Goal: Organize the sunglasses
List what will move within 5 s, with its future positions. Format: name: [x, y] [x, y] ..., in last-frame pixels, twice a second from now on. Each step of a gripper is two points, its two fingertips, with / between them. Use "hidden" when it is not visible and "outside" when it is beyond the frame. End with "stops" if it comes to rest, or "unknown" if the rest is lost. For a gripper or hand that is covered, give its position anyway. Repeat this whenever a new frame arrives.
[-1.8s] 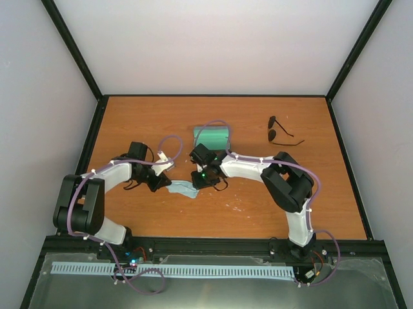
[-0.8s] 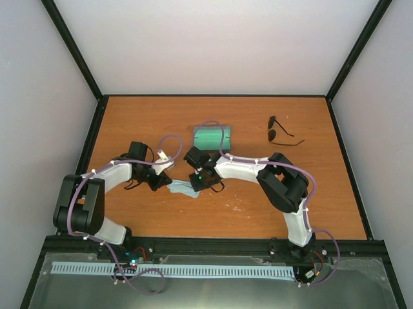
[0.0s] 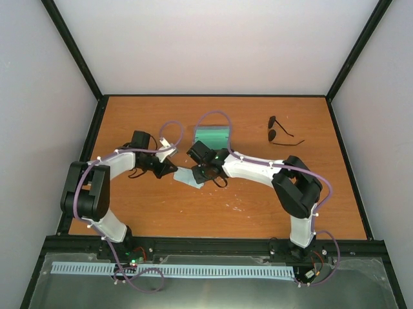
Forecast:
light blue cleaning cloth: [189, 177] [197, 171] [203, 164] [207, 157] [209, 151] [211, 147] [211, 145] stops
robot's left gripper: [177, 169]/[177, 169] [183, 167]/[183, 167] [189, 159]/[189, 159] [193, 149]/[193, 149] [195, 145]/[195, 145] [197, 142]/[197, 142] [197, 140]/[197, 140] stops
robot's right gripper: [202, 173]/[202, 173] [210, 166]/[210, 166] [216, 159]/[216, 159] [220, 152]/[220, 152] [222, 146]/[223, 146] [224, 140]/[224, 140] stops

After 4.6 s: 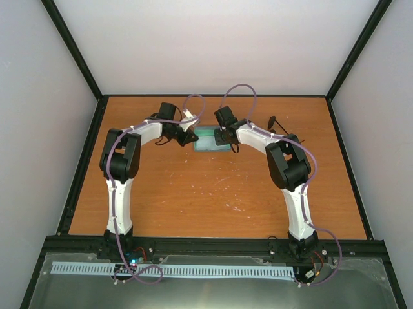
dark sunglasses: [280, 132] [280, 132] [280, 132] [280, 132] [280, 132] [279, 132] [271, 133] [265, 133] stops
robot's left gripper: [198, 139]/[198, 139] [198, 138]/[199, 140] [195, 139]/[199, 144] [190, 136]/[198, 144] [188, 137]/[195, 146] [187, 139]/[195, 147] [187, 139]/[194, 147] [187, 138]/[194, 147] [181, 129]/[189, 138] stops
robot's right gripper: [224, 138]/[224, 138] [223, 139]/[226, 139] [222, 139]/[229, 138] [225, 127]/[234, 126] [279, 127]/[279, 127] [278, 138]/[279, 138] [265, 137]/[266, 137] [256, 123]/[262, 124] [268, 132]/[274, 128] [267, 127]/[275, 114] [262, 134]/[268, 121]

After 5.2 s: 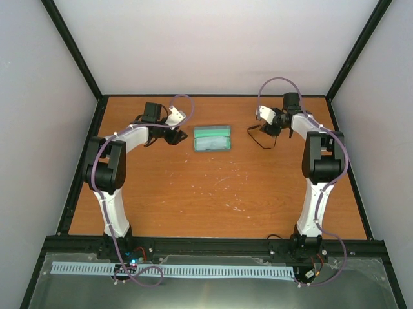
dark sunglasses: [263, 133] [262, 132] [260, 132] [260, 132] [257, 117] [251, 113] [240, 120] [245, 121] [266, 108] [257, 112] [249, 118]
robot's left gripper: [178, 128]/[186, 136] [177, 128]/[185, 137] [177, 128]/[185, 136] [177, 130]/[185, 138] [183, 118]/[189, 125] [216, 101]/[217, 107] [239, 115]/[240, 121] [245, 116]/[246, 124] [232, 106]/[233, 109] [240, 128]/[241, 130] [248, 128]/[248, 131]
robot's right gripper: [261, 131]/[266, 118] [261, 131]/[264, 122] [259, 128]/[260, 127] [259, 131]/[260, 131] [255, 116]/[255, 116] [239, 128]/[240, 128] [237, 118]/[237, 118] [242, 119]/[243, 119] [265, 108]/[266, 108] [255, 107]/[255, 107] [246, 117]/[246, 117]

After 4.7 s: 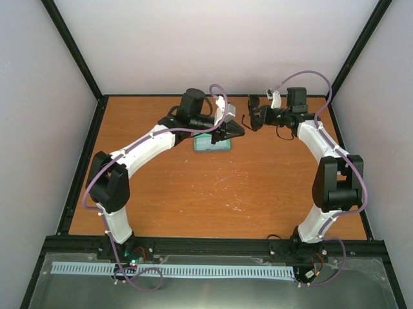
light blue cleaning cloth: [211, 144] [211, 144] [211, 144] [211, 144] [211, 144] [211, 144] [213, 145] [217, 145] [220, 145] stops
green-lined glasses case: [212, 138] [212, 138] [212, 138] [212, 138] [212, 138] [212, 139] [213, 140] [216, 141] [219, 142] stops
dark sunglasses: [253, 113] [248, 123] [252, 131] [258, 133] [261, 133] [260, 137] [258, 139] [249, 144] [237, 144] [225, 142] [220, 142]
robot's left gripper: [244, 132]/[244, 134] [250, 127]/[250, 130] [247, 116]/[248, 123] [180, 88]/[182, 89] [184, 119]/[185, 120] [193, 124]/[193, 125] [197, 138]/[198, 138] [199, 145]/[199, 145] [208, 147]/[208, 148] stops
robot's right gripper: [250, 114]/[251, 114] [242, 123]/[242, 123] [249, 131]/[250, 131] [255, 134]/[255, 134] [257, 132]/[257, 132] [255, 137]/[256, 138] [255, 138]/[256, 138] [244, 143]/[244, 144] [232, 146]/[233, 147] [220, 141]/[221, 141] [216, 143]/[217, 144]

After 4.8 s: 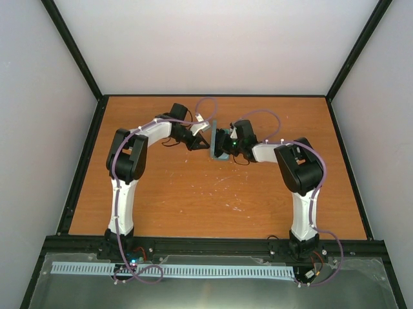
robot's right gripper: [215, 144]/[216, 144] [217, 142]/[218, 142] [218, 141]/[219, 141] [216, 140]/[217, 141] [216, 142]/[221, 144] [219, 138]/[225, 140] [224, 141]/[225, 141] [222, 141]/[222, 141] [220, 141]/[220, 141] [222, 140]/[227, 141] [241, 138]/[241, 138]

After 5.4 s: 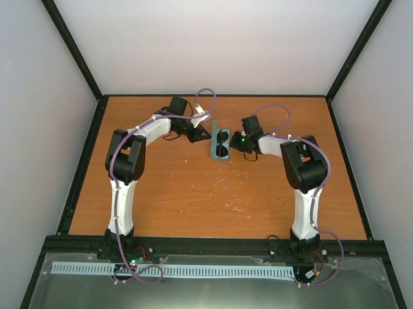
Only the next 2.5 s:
robot's left gripper: [210, 137]/[211, 138] [216, 140]/[216, 141] [222, 144]/[223, 145] [210, 116]/[221, 131] [174, 110]/[191, 120] [168, 113]/[187, 123]
robot's right gripper: [233, 144]/[233, 144] [230, 144]/[231, 144] [229, 145]/[230, 145] [246, 131]/[257, 134] [258, 151]/[280, 156] [261, 156]/[283, 161]

